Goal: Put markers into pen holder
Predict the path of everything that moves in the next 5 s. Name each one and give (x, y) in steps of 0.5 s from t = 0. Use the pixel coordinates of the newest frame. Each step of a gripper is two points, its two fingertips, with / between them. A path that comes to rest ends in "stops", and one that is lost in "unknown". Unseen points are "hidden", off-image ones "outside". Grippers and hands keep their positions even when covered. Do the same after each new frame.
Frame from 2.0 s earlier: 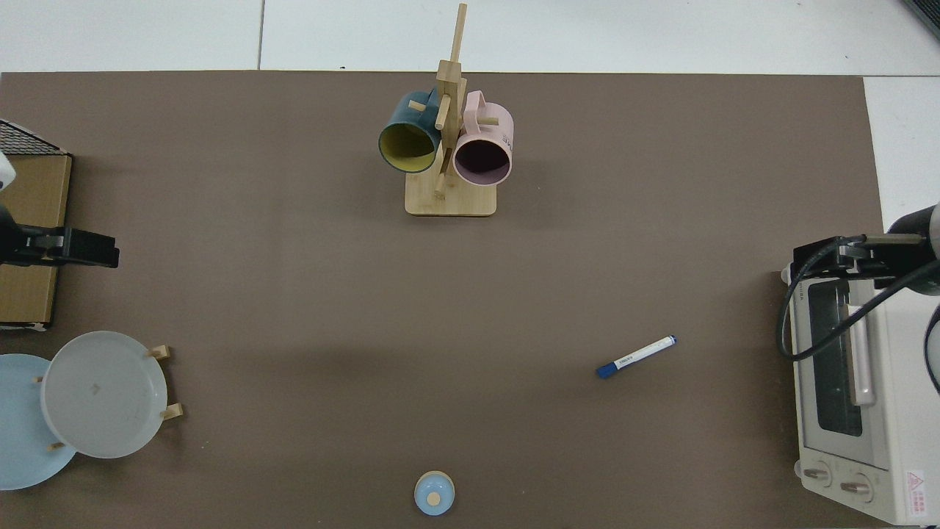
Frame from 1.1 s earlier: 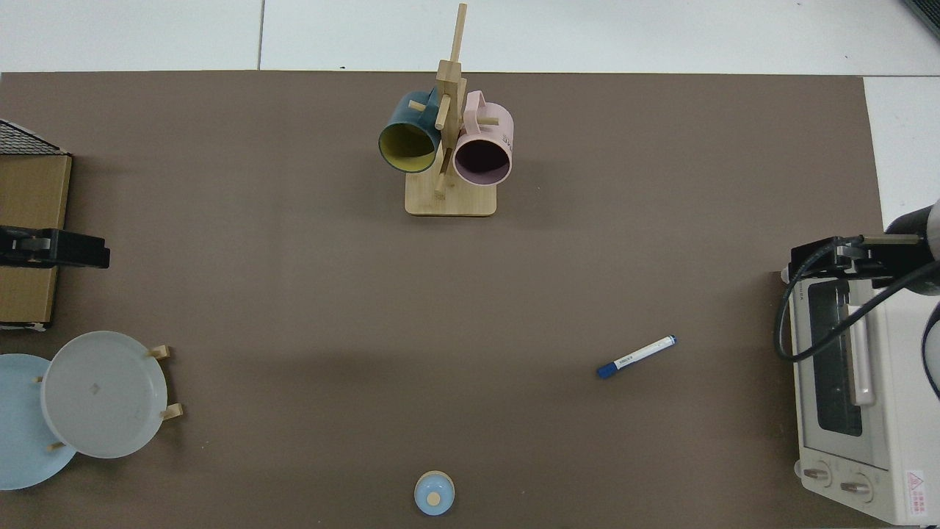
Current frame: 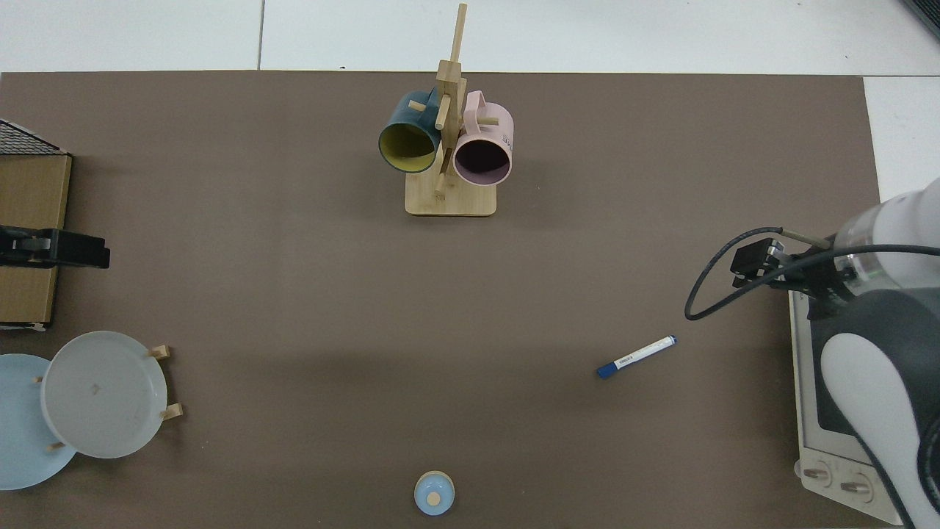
white marker with blue cap: (637, 356) (637, 356) (637, 356) (637, 356) (639, 361) (631, 374) (551, 360) (481, 336) (419, 302) (382, 280) (350, 278)
robot's left gripper: (102, 259)/(18, 259) (102, 259)/(19, 259) (102, 259)/(19, 259) (102, 259)/(18, 259) (126, 273)/(45, 258) (184, 291)/(108, 265) (186, 292)/(111, 264) (217, 314)/(157, 267) (257, 329)/(227, 263) (273, 322)/(266, 247) (290, 326)/(294, 252)
robot's right gripper: (810, 311)/(739, 281) (717, 351)/(672, 305) (683, 368)/(648, 324) (677, 382)/(644, 339) (670, 373)/(650, 349) (647, 364)/(641, 357) (563, 353)/(558, 344) (482, 331)/(478, 320) (417, 292)/(416, 280) (397, 284)/(397, 272) (369, 290)/(369, 277)

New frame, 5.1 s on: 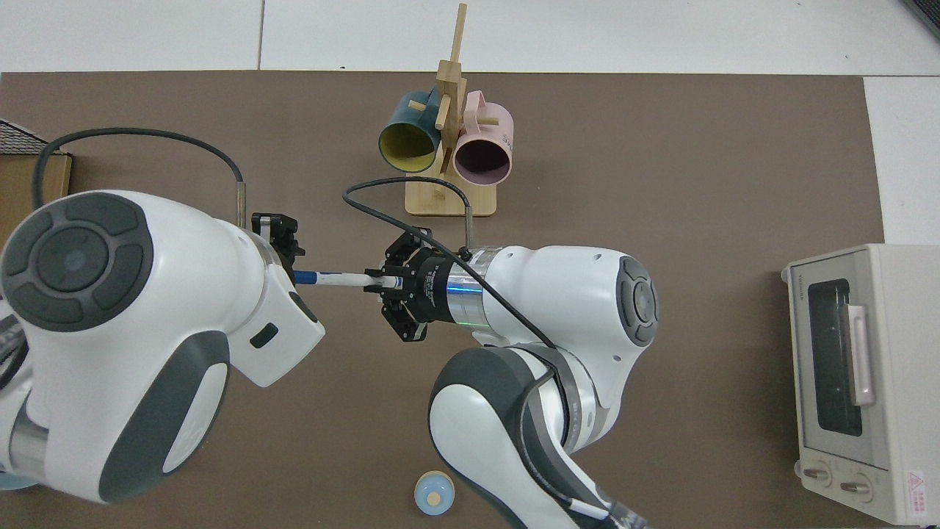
white marker with blue cap: (342, 279) (342, 281) (337, 278) (284, 279) (141, 263) (6, 262) hidden hidden hidden hidden hidden
robot's left gripper: (293, 326)/(298, 256) (307, 290)/(310, 271) (308, 281)/(310, 267) (258, 284)/(260, 270) (101, 275)/(100, 261) outside outside outside outside outside outside
robot's right gripper: (369, 289)/(370, 276) (366, 291)/(367, 278) (366, 289)/(367, 276) (376, 315)/(377, 252) (483, 359)/(445, 299) (694, 325)/(629, 294) (796, 279)/(719, 282) (802, 258)/(727, 273) (821, 260)/(745, 265) (835, 257)/(759, 259) (837, 257)/(761, 259)

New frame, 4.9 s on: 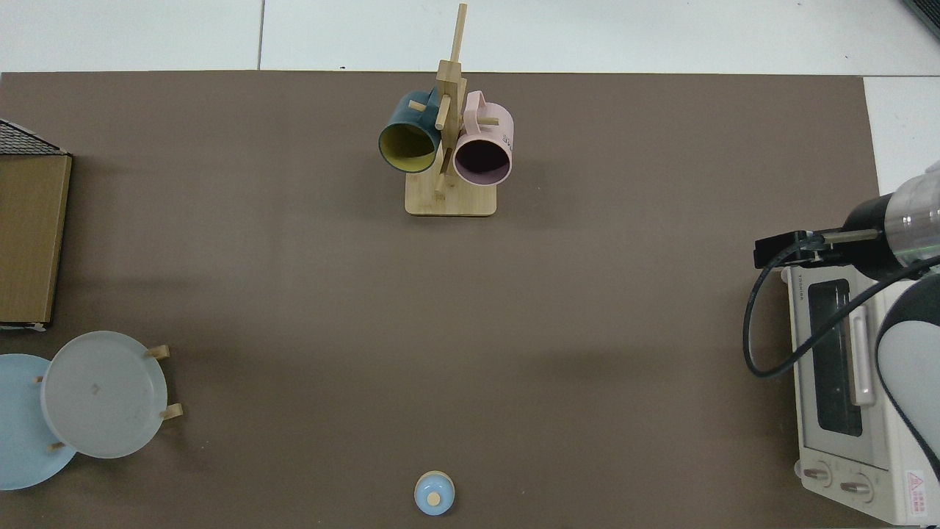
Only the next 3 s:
robot's left gripper: outside outside (122, 223)/(97, 151) (206, 265)/(143, 229) (211, 249)/(141, 228) (158, 229)/(75, 206) (172, 251)/(90, 251)
robot's right gripper: (836, 257)/(760, 259) (838, 258)/(763, 260) (852, 257)/(776, 258) (850, 268)/(774, 269) (850, 280)/(775, 281) (850, 280)/(775, 281) (847, 272)/(772, 276)

